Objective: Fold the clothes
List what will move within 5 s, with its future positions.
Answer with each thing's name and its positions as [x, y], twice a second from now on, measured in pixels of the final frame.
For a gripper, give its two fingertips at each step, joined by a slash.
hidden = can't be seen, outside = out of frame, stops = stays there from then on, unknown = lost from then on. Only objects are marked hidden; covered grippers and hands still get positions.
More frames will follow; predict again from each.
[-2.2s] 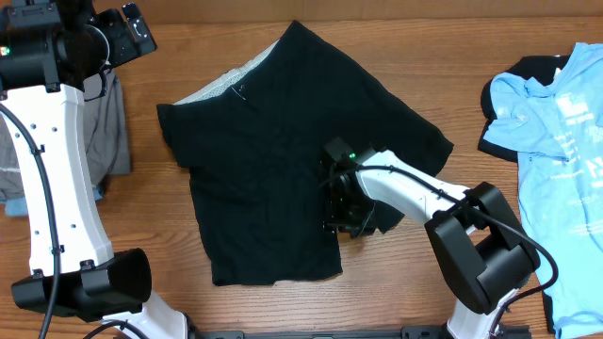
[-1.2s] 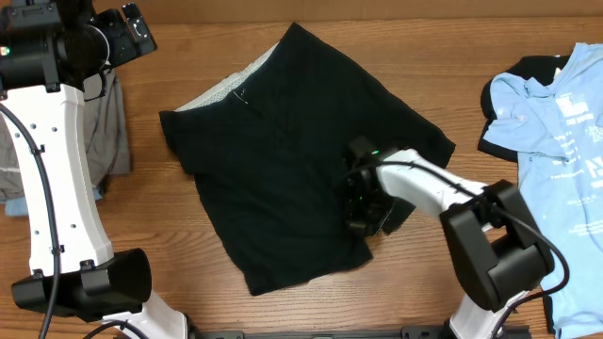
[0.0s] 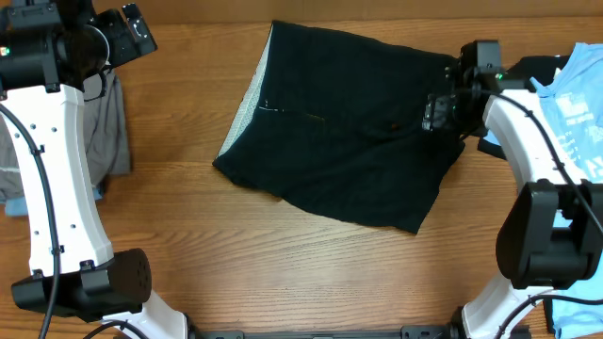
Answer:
black shorts: [348, 125] [349, 126] [350, 126] [357, 131] [362, 135] stops
robot's left gripper: [93, 57]/[144, 33] [93, 57]/[144, 33] [93, 57]/[144, 33] [93, 57]/[144, 33] [93, 57]/[144, 33] [92, 56]/[144, 32] [137, 68]/[184, 58] [243, 119]/[266, 121] [265, 106]/[289, 110] [261, 104]/[286, 106] [268, 109]/[282, 108]
robot's right gripper: [426, 122]/[461, 127] [413, 171]/[413, 171] [401, 219]/[401, 219] [418, 231]/[418, 231] [485, 152]/[531, 182] [501, 147]/[545, 180] stops

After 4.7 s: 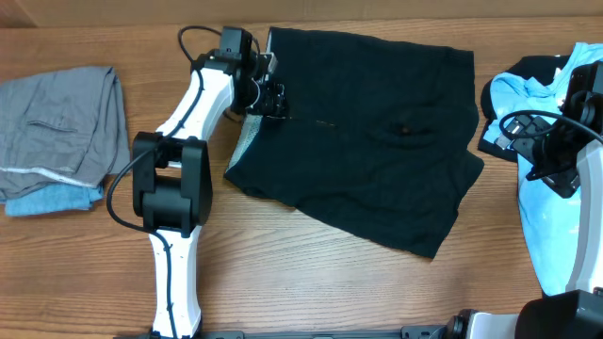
black shorts: [362, 135] [362, 135] [361, 135] [356, 134] [349, 134] [342, 133] [335, 132] [329, 132] stops
robot's left gripper: [262, 106]/[286, 106] [272, 109]/[279, 109] [270, 97]/[270, 97] [258, 98]/[258, 98] [249, 100]/[249, 100] [227, 100]/[232, 100] [221, 108]/[238, 110] [247, 129]/[251, 129] [224, 68]/[266, 65] [214, 57]/[259, 56] [213, 57]/[259, 56]
robot's right gripper: [501, 147]/[545, 180] [501, 147]/[545, 180] [501, 147]/[545, 180] [501, 147]/[545, 180] [501, 147]/[545, 180] [501, 147]/[545, 180] [501, 147]/[545, 180] [501, 147]/[545, 180] [501, 147]/[545, 180] [453, 204]/[453, 204] [398, 218]/[416, 233]

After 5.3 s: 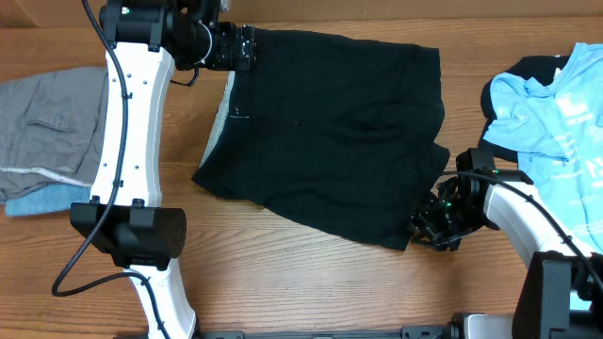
robot's left gripper: [213, 57]/[259, 56] [213, 57]/[259, 56] [213, 57]/[259, 56] [213, 57]/[259, 56] [213, 57]/[259, 56] [213, 57]/[259, 56] [207, 60]/[254, 59] [186, 146]/[205, 144] [211, 152]/[234, 149] [230, 152]/[251, 152] [228, 156]/[246, 156]
robot's right gripper: [400, 229]/[412, 240] [404, 236]/[406, 238] [416, 240]/[416, 240] [431, 219]/[432, 220] [428, 202]/[457, 219] [479, 159]/[519, 191] stops

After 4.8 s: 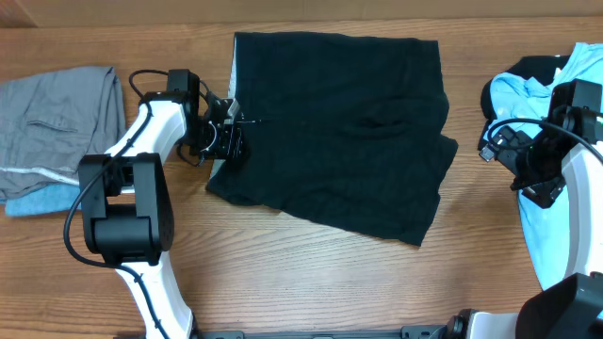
black shorts: [334, 132] [334, 132] [334, 132] [334, 132] [334, 132] [334, 132] [334, 132] [331, 132] [321, 133] [316, 133] [316, 133]
robot's left gripper: [231, 154]/[249, 154] [223, 163]/[240, 162] [237, 152]/[239, 152] [229, 145]/[242, 143] [222, 127]/[240, 125] [232, 132]/[245, 131] [233, 130]/[245, 129] [239, 129]/[239, 129] [210, 120]/[211, 120] [171, 104]/[216, 101] [164, 82]/[212, 78]
robot's right gripper: [482, 160]/[523, 192] [482, 160]/[523, 192] [482, 160]/[523, 192] [482, 160]/[523, 192] [482, 160]/[523, 192] [482, 160]/[523, 192] [482, 160]/[523, 192] [482, 160]/[523, 192] [482, 160]/[523, 192] [482, 160]/[523, 192] [471, 140]/[506, 169]

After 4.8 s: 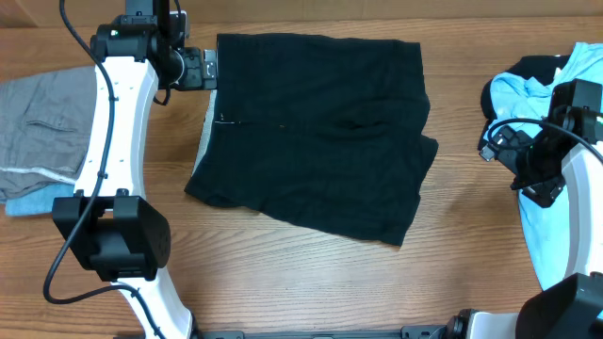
black shorts: [316, 133] [316, 133] [320, 134] [324, 136] [332, 137] [339, 138] stops
robot's right gripper: [482, 158]/[523, 190] [400, 134]/[400, 134] [342, 210]/[342, 210] [388, 241]/[388, 241] [417, 228]/[417, 228] [338, 199]/[338, 199] [329, 212]/[329, 212] [324, 190]/[324, 190] [321, 155]/[321, 155] [399, 78]/[399, 78] [400, 117]/[400, 117]

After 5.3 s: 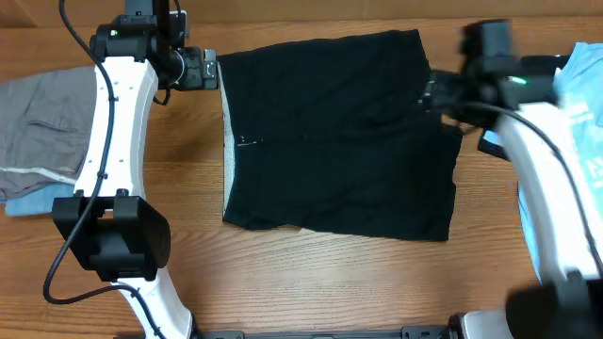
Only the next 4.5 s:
robot's left gripper: [164, 82]/[212, 78] [165, 82]/[212, 78] [165, 82]/[212, 78] [165, 82]/[212, 78] [165, 82]/[212, 78] [165, 82]/[212, 78] [176, 114]/[210, 110] [220, 213]/[242, 206] [223, 235]/[241, 225] [213, 235]/[244, 217]
robot's right gripper: [426, 99]/[464, 110] [446, 181]/[489, 209] [430, 221]/[455, 245] [432, 220]/[451, 243] [430, 226]/[441, 242] [431, 222]/[431, 222] stops

